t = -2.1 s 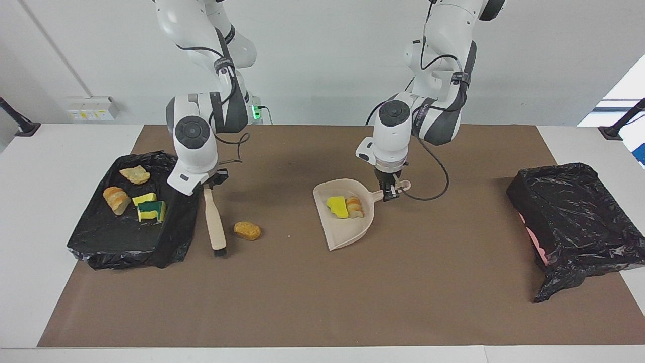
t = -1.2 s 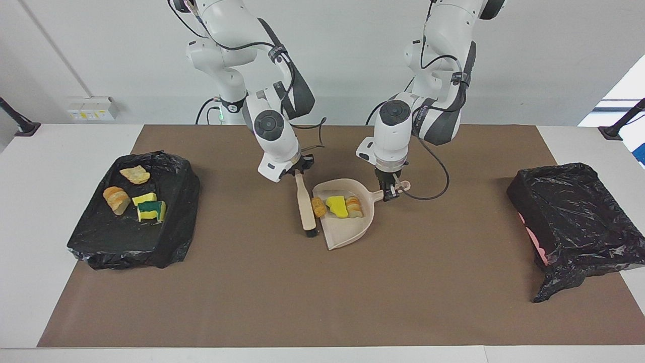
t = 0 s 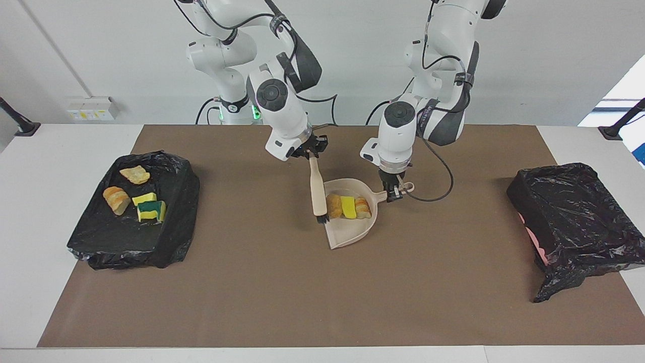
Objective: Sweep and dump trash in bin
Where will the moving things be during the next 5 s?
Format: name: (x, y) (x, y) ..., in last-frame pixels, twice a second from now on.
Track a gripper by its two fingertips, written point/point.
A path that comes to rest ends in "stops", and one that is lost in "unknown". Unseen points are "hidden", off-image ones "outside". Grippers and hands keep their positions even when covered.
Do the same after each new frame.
beige hand brush: (317, 188) (304, 160) (319, 149) stops
beige dustpan: (352, 211) (362, 209) (400, 205) (460, 200) (524, 202) (583, 203) (618, 195) (633, 188) (641, 185) (618, 197) (535, 225)
golden brown nugget: (335, 206) (343, 204) (381, 199) (440, 194) (504, 198) (559, 202) (584, 197) (567, 216) (566, 216) (565, 217) hidden
yellow sponge piece: (348, 207) (358, 205) (396, 200) (457, 195) (522, 197) (579, 198) (610, 191) (577, 199) (587, 199) (580, 197) (582, 198)
small bread piece: (362, 208) (373, 207) (411, 203) (471, 198) (533, 198) (592, 198) (631, 187) (591, 193) (585, 211) (579, 209) hidden
robot's left gripper: (389, 194)/(392, 201) (399, 195)/(401, 203) (451, 190)/(455, 199) (520, 180)/(528, 188) (604, 175)/(616, 182) outside outside outside outside outside (574, 193)/(584, 202)
robot's right gripper: (296, 148)/(303, 147) (300, 131)/(308, 131) (316, 123)/(323, 122) (319, 123)/(326, 123) (320, 128)/(327, 128) (312, 135)/(336, 135) (280, 157)/(306, 159) (243, 150)/(273, 154) (214, 126)/(248, 131) (169, 108)/(203, 116) (126, 99)/(161, 105)

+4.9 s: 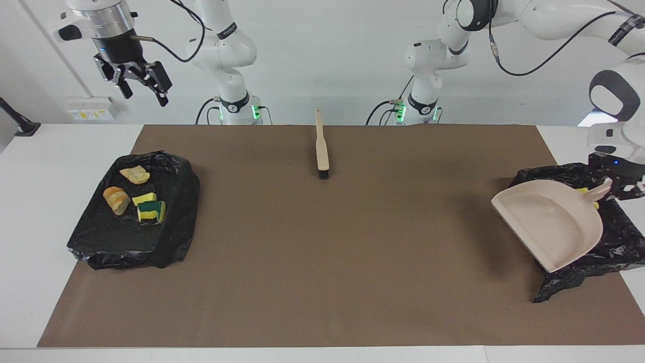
beige dustpan: (551, 221) (462, 246) (406, 246) (375, 245) (344, 240) (332, 244) stops
robot's left gripper: (588, 191)/(598, 199) (497, 202)/(507, 209) (410, 199)/(421, 202) (351, 197)/(361, 198) (329, 202)/(338, 203) (327, 206)/(343, 206) (354, 200)/(385, 201) (431, 160)/(466, 164) (482, 128)/(520, 133) (490, 125)/(528, 131) (488, 123)/(527, 129)
robot's right gripper: (128, 97)/(161, 104) (132, 106)/(169, 108) stops

